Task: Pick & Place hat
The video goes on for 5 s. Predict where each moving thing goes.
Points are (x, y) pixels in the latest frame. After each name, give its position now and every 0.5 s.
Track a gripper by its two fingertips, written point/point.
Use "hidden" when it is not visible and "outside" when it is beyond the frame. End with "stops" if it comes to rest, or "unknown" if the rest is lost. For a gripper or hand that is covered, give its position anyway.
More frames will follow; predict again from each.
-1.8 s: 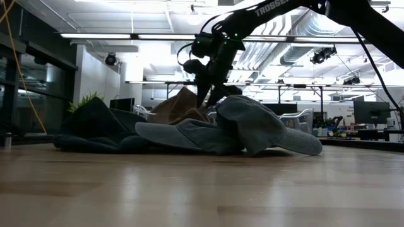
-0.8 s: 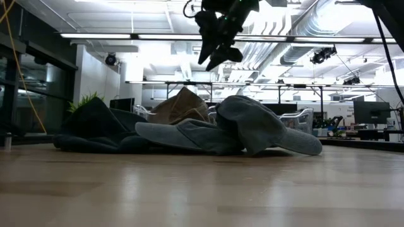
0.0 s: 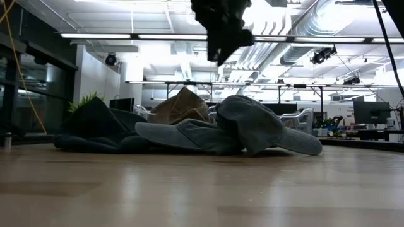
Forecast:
gray baseball cap: (261, 127) (261, 127) (261, 127) (261, 126) (262, 124) (261, 123) (255, 126) (244, 127) (232, 127) stops
gray baseball cap: (192, 136) (192, 136) (192, 136) (192, 136) (192, 136) (192, 136) (191, 136) (189, 136) (184, 136) stops
dark green baseball cap: (102, 129) (102, 129) (102, 129) (102, 129) (102, 129) (102, 129) (102, 129) (100, 129) (95, 129) stops
robot's left gripper: outside outside (118, 15)/outside (154, 43)/(160, 27) (190, 64)/(196, 45) (199, 79)/(206, 60) (198, 79)/(206, 60) (198, 79)/(205, 60) (186, 93)/(195, 76) (171, 108)/(177, 97) (172, 120)/(172, 119)
robot's right gripper: (212, 60)/(220, 65) (228, 68)/(238, 72) (276, 87)/(288, 92) (310, 114)/(324, 120) (311, 129)/(325, 133) (306, 136)/(319, 141) (295, 130)/(307, 137) (288, 122)/(298, 132) (276, 109)/(285, 121) stops

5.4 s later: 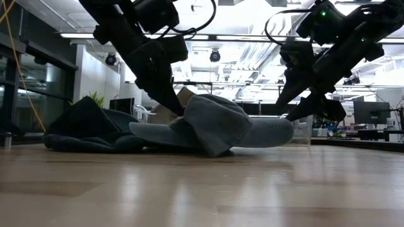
gray baseball cap: (231, 126) (226, 123) (224, 124) (222, 126) (220, 126) (220, 125) (218, 125) (216, 108) (214, 68) (211, 28) (222, 35)
gray baseball cap: (183, 136) (180, 136) (177, 136) (174, 136) (171, 136) stops
dark green baseball cap: (94, 129) (91, 129) (87, 129) (83, 129) (80, 129) (79, 129) stops
robot's left gripper: (182, 112)/(182, 112) (190, 105)/(190, 105) (189, 115)/(189, 115) (189, 114)/(189, 114) (184, 118)/(184, 118) (181, 117)/(180, 115) (161, 74)/(160, 61) (139, 46)/(138, 36) (119, 30)/(118, 19) (107, 19)/(106, 8) (104, 17)/(103, 7)
robot's right gripper: (276, 109)/(284, 121) (271, 100)/(279, 114) (265, 99)/(273, 113) (261, 124)/(270, 136) (251, 116)/(255, 123) (251, 108)/(251, 109) (251, 108)/(251, 108) (245, 97)/(245, 98) (243, 70)/(243, 70) (251, 21)/(251, 21) (255, 0)/(255, 1)

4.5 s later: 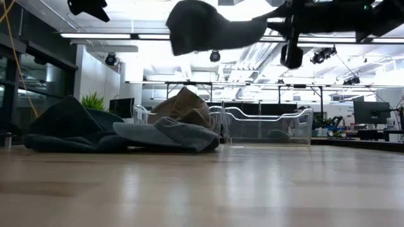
gray baseball cap: (211, 28) (222, 35) (233, 42) (242, 54) (254, 71) (264, 81) (266, 78) (261, 79) (258, 104) (260, 119) (261, 122)
robot's left gripper: (107, 19)/(106, 8) (104, 17)/(103, 7) (104, 16)/(103, 6) (104, 16)/(103, 6) (104, 16)/(102, 6) (103, 14)/(101, 4) stops
robot's right gripper: (251, 21)/(251, 21) (255, 0)/(255, 1) outside (251, 25)/(251, 25) (249, 46)/(249, 46) (261, 53)/(261, 53) (268, 56)/(268, 56) (255, 54)/(255, 54) (257, 88)/(257, 88) (259, 111)/(259, 111) (258, 109)/(259, 109)

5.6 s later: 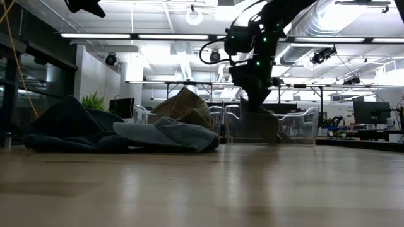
robot's left gripper: (103, 14)/(100, 3) (100, 16)/(97, 5) (100, 16)/(97, 5) (100, 16)/(97, 5) (103, 25)/(101, 16) (82, 72)/(85, 66) (46, 97)/(48, 94) (56, 96)/(58, 94) (65, 122)/(73, 120) (79, 126)/(86, 123) (84, 124)/(84, 124)
robot's right gripper: (253, 115)/(253, 115) (243, 116)/(248, 116) (237, 112)/(244, 114) (242, 82)/(249, 85) (225, 57)/(229, 64) (224, 39)/(224, 49) (227, 33)/(225, 43) stops

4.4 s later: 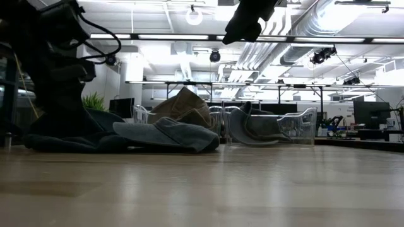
dark green baseball cap: (76, 129) (76, 128) (72, 120) (73, 94) (93, 64) (129, 32) (152, 11) (169, 1) hidden hidden hidden
robot's left gripper: (78, 127)/(86, 123) (83, 124)/(85, 123) (85, 116)/(85, 116) (81, 76)/(81, 76) (95, 52)/(95, 52) (128, 17)/(128, 17) outside outside outside outside outside
robot's right gripper: (230, 31)/(226, 41) (229, 32)/(226, 42) (228, 33)/(226, 43) (226, 35)/(226, 46) (225, 36)/(226, 47) (206, 24)/(210, 36) (194, 11)/(199, 22) (189, 0)/(194, 7) outside outside outside/(173, 4)

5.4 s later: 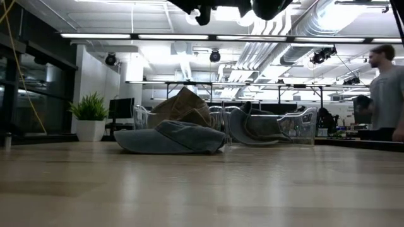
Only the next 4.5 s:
dark green baseball cap: (271, 3) (271, 6) (271, 9) (271, 9) (272, 8) (270, 6) (266, 3) (263, 1) hidden hidden

